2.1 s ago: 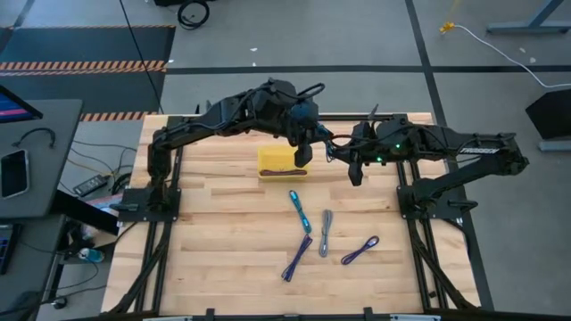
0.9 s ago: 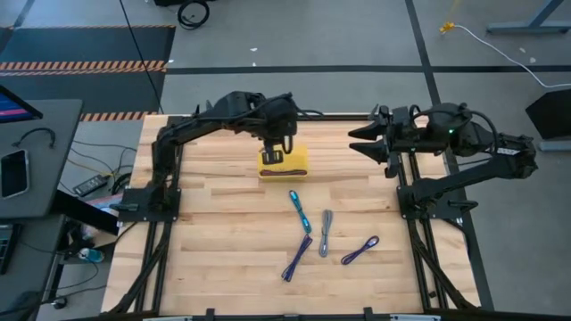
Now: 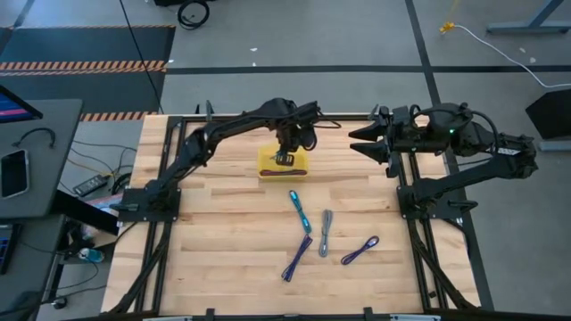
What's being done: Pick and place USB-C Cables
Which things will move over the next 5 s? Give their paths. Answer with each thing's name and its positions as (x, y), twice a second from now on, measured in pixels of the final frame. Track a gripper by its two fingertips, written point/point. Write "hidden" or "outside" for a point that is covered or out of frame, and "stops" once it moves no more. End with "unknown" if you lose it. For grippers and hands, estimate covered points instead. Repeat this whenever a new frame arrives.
teal coiled cable: (283, 157) (280, 160) (281, 167) (280, 169) (280, 169) (281, 169) (282, 169) (282, 169) (282, 169) hidden hidden
robot's left gripper: (294, 151)/(294, 151) (289, 156)/(288, 156) (295, 161)/(295, 161) (292, 167)/(292, 167) (291, 168)/(291, 168) (295, 167)/(294, 170) (294, 165)/(294, 169) (291, 162)/(291, 169) (296, 169)/(294, 178) (303, 205)/(297, 214) (300, 205)/(294, 213)
robot's right gripper: (351, 145)/(350, 135) (351, 145)/(350, 135) (351, 146)/(350, 135) (351, 147)/(349, 137) (351, 147)/(349, 137) (351, 147)/(349, 137) (351, 147)/(349, 137) (351, 147)/(349, 137) (350, 148)/(349, 137) (352, 152)/(350, 141) (416, 129)/(409, 114)

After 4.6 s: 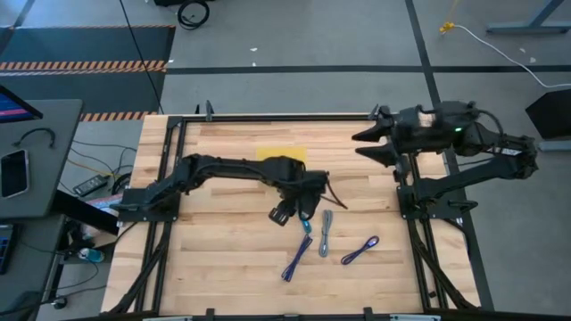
teal coiled cable: (301, 211) (301, 211) (302, 211) hidden hidden hidden (288, 161) (275, 164) (283, 166) stops
robot's left gripper: (300, 203)/(294, 211) (304, 205)/(297, 212) (302, 208)/(295, 214) (305, 210)/(298, 216) (301, 212)/(299, 214) (300, 196)/(300, 198) (290, 160)/(291, 162) (276, 163)/(276, 164) (284, 169)/(284, 170) (289, 168)/(289, 169) (290, 168)/(289, 169)
robot's right gripper: (357, 150)/(353, 138) (429, 126)/(422, 111) (446, 123)/(438, 108) (446, 123)/(437, 108) (444, 124)/(436, 109) (442, 125)/(434, 110) (439, 127)/(431, 112) (436, 128)/(429, 114) stops

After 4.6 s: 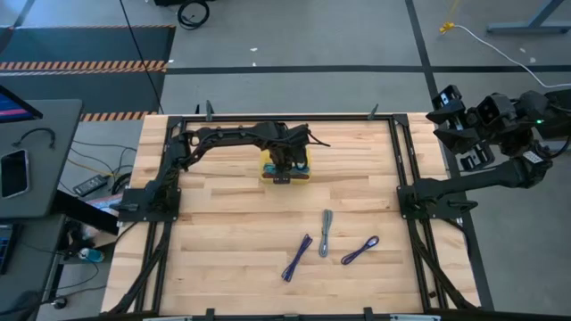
purple coiled cable: (360, 251) (360, 251) (360, 251) (360, 251) (360, 251) (360, 251) (360, 251) (361, 250) (362, 249) (358, 238) (338, 185)
robot's left gripper: (289, 168)/(289, 169) (290, 168)/(290, 169) (291, 172)/(291, 173) (288, 167)/(290, 178) (295, 144)/(299, 159) (274, 123)/(280, 142) (267, 130)/(272, 151) (266, 132)/(270, 152) stops
robot's right gripper: (433, 130)/(426, 115) (434, 130)/(426, 116) (434, 132)/(426, 117) (432, 133)/(425, 118) (379, 144)/(380, 135) (363, 211)/(366, 204) (370, 252)/(372, 242) (361, 257)/(360, 245) (360, 260)/(359, 249) (361, 249)/(361, 248) (335, 192)/(336, 191)

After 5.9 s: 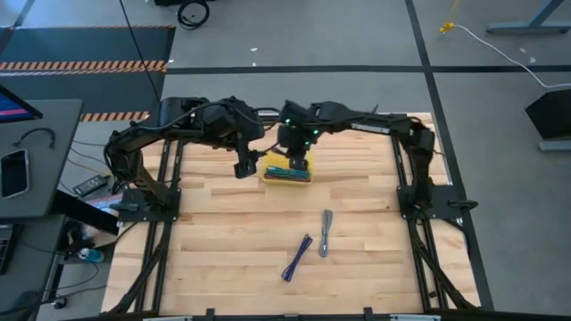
purple coiled cable: (292, 155) (288, 172) (288, 176) stops
robot's left gripper: (262, 134)/(266, 154) (262, 134)/(266, 154) (262, 134)/(266, 154) (260, 137)/(264, 157) (256, 162)/(263, 181) (270, 197)/(281, 212) (281, 232)/(291, 242) (285, 236)/(294, 245) (296, 244)/(303, 254) (297, 249)/(303, 259) (292, 253)/(299, 263)
robot's right gripper: (287, 158)/(287, 157) (283, 178)/(283, 177) (284, 180)/(284, 176) (290, 168)/(290, 160) (321, 100)/(324, 91) (351, 72)/(356, 63) (359, 69)/(365, 59) (357, 69)/(363, 59) (357, 69)/(362, 60) (355, 73)/(360, 63) (351, 77)/(356, 68)

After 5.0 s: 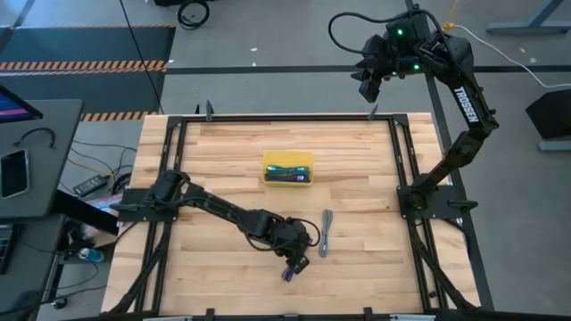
purple coiled cable: (297, 258) (299, 259) (300, 259) (301, 243) (285, 187) (287, 157) (286, 130) (287, 156) (290, 160) (290, 163) (290, 165)
robot's left gripper: (292, 252)/(300, 261) (299, 255)/(305, 261) (300, 257)/(301, 257) (303, 243)/(304, 243) (283, 190)/(283, 192) (288, 156)/(288, 157) (287, 130)/(287, 131) (289, 155)/(289, 156) (291, 158)/(290, 159) (292, 162)/(291, 163) (292, 163)/(292, 164)

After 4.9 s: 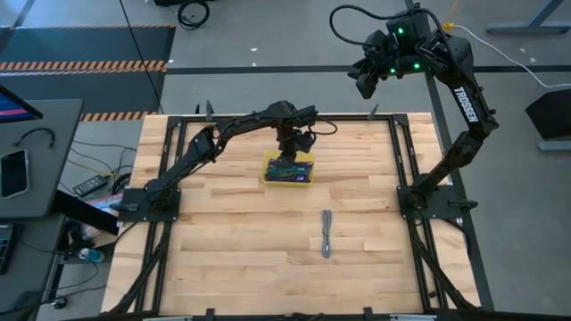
robot's left gripper: (293, 164)/(292, 165) (290, 165)/(290, 165) (291, 162)/(291, 168) (291, 154)/(292, 163) (276, 143)/(278, 154) (229, 130)/(233, 146) (201, 136)/(203, 153) stops
robot's right gripper: (348, 76)/(353, 68) (348, 76)/(353, 68) (348, 76)/(353, 68) (348, 76)/(353, 68) (349, 111)/(352, 104) (352, 203)/(357, 196) (306, 233)/(314, 232) (318, 244)/(327, 243) (322, 236)/(331, 235) (323, 228)/(332, 228) (323, 227)/(332, 227)

